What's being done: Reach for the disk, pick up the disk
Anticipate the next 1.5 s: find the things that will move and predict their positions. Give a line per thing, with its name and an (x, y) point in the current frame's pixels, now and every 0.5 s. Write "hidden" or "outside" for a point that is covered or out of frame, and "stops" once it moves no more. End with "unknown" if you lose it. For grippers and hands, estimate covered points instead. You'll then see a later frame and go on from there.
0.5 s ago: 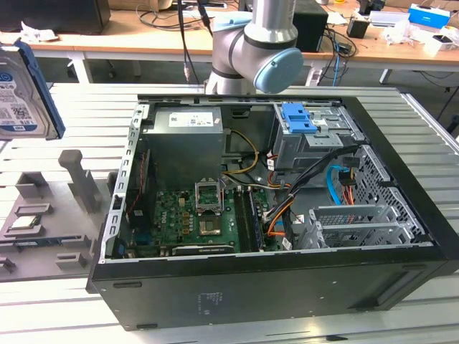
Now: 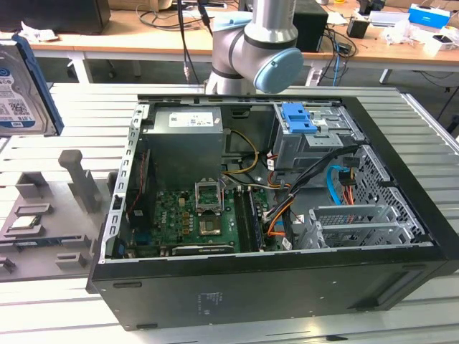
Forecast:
hard disk in blue caddy: (16, 87) (11, 75) (8, 65) (6, 55)

